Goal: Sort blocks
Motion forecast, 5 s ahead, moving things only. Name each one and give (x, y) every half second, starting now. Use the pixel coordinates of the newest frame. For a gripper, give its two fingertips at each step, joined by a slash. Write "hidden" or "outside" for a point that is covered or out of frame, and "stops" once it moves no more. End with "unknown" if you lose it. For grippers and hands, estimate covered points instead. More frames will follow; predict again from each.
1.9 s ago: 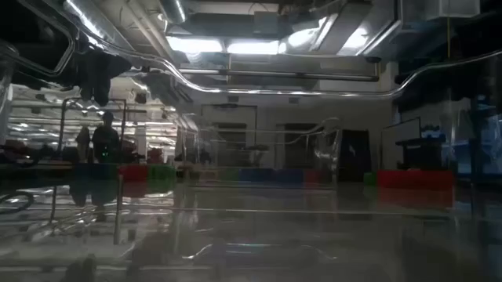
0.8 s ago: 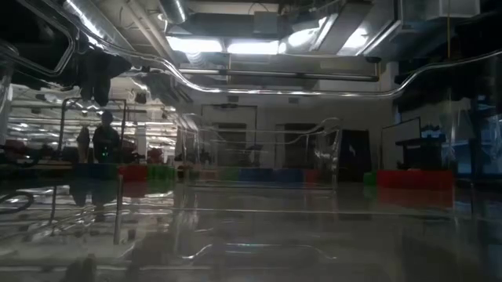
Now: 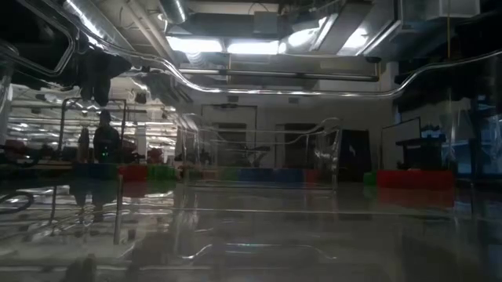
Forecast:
red block: (394, 179) (394, 179) (394, 179) (394, 179) (394, 179) (394, 179) (392, 178) (389, 178) (385, 177) (376, 177) (366, 176)
robot's left gripper: (129, 68)/(129, 67) (129, 66)/(129, 66) (129, 41)/(129, 40) (127, 17)/(127, 17) outside outside stops
robot's right gripper: (396, 81)/(395, 81) (393, 81)/(392, 81) (385, 64)/(385, 63) (368, 62)/(368, 61) (375, 93)/(374, 92) (400, 144)/(391, 138) (404, 169)/(394, 163) (393, 179)/(387, 171) (391, 181)/(386, 176) (376, 161)/(374, 160) (366, 149)/(365, 149)

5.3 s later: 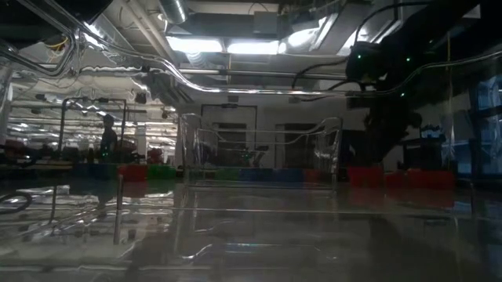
red block: (366, 176) (364, 176) (338, 131) (310, 95) (284, 105) (282, 153) (284, 175) stops
robot's right gripper: (372, 157)/(368, 155) (371, 172)/(368, 168) (368, 159)/(368, 158) (304, 81)/(304, 80) (290, 115)/(289, 115) (291, 125)/(288, 123) (334, 96)/(325, 95) (405, 125)/(397, 116) (429, 161)/(422, 147) (424, 166)/(419, 150) (425, 172)/(421, 156)

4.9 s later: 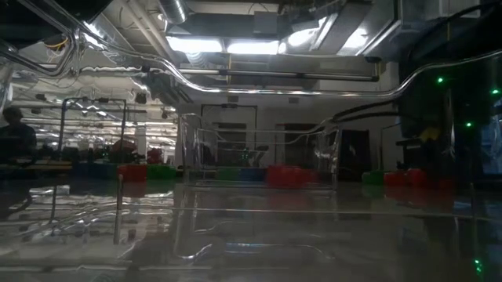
red block: (431, 179) (428, 179) (425, 177) (400, 150) (343, 99) (289, 106) (262, 144) (213, 174) stops
robot's right gripper: (427, 172)/(423, 156) (419, 169)/(417, 160) (418, 165)/(417, 164) (400, 140)/(400, 140) (327, 72)/(327, 72) (279, 95)/(279, 94) (273, 116)/(273, 112) (300, 96)/(296, 90) (372, 116)/(369, 107) (415, 174)/(415, 164) (406, 178)/(410, 169)

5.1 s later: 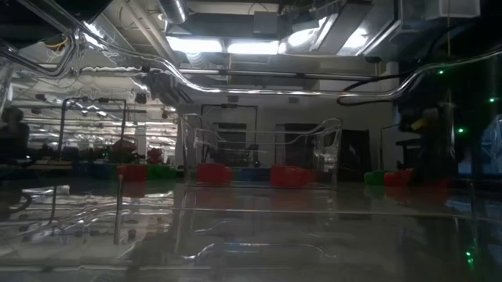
red block: (399, 179) (399, 179) (394, 179) (394, 178) (393, 176) (379, 154) (344, 106) (312, 61) (266, 63) (259, 87) (253, 111)
robot's right gripper: (405, 180)/(409, 171) (400, 180)/(403, 172) (391, 174)/(394, 167) (386, 175)/(389, 167) (384, 176)/(385, 173) (378, 166)/(378, 166) (332, 94)/(332, 94) (306, 59)/(306, 59) (259, 56)/(259, 56) (237, 87)/(237, 87) (252, 109)/(252, 108)

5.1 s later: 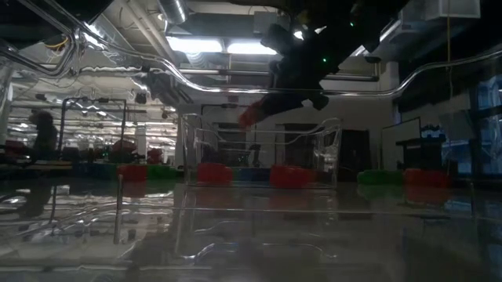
red block: (252, 116) (244, 165) (242, 175) stops
red block: (420, 178) (420, 178) (420, 178) (420, 178) (420, 178) (420, 178) (420, 178) (420, 178) (417, 178) (413, 178) (392, 159)
robot's right gripper: (253, 110)/(252, 108) (268, 99)/(263, 92) (337, 81)/(333, 74) (397, 125)/(397, 116) (408, 148)/(416, 141) (398, 147)/(412, 143) (399, 154)/(415, 151) (401, 170)/(418, 167) (405, 179)/(422, 175) (407, 178)/(416, 176) (402, 179)/(410, 177)

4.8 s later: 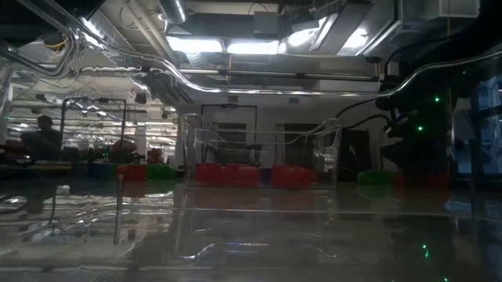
red block: (411, 179) (364, 130) (318, 81) (282, 80) (262, 151) (249, 176) stops
robot's right gripper: (406, 180)/(415, 177) (373, 148)/(380, 147) (311, 64)/(314, 67) (282, 86)/(285, 86) (287, 97)/(288, 92) (377, 112)/(381, 102) (421, 154)/(427, 144) (427, 160)/(432, 153) (428, 169)/(433, 161) (434, 175)/(436, 168) (433, 170)/(433, 170)

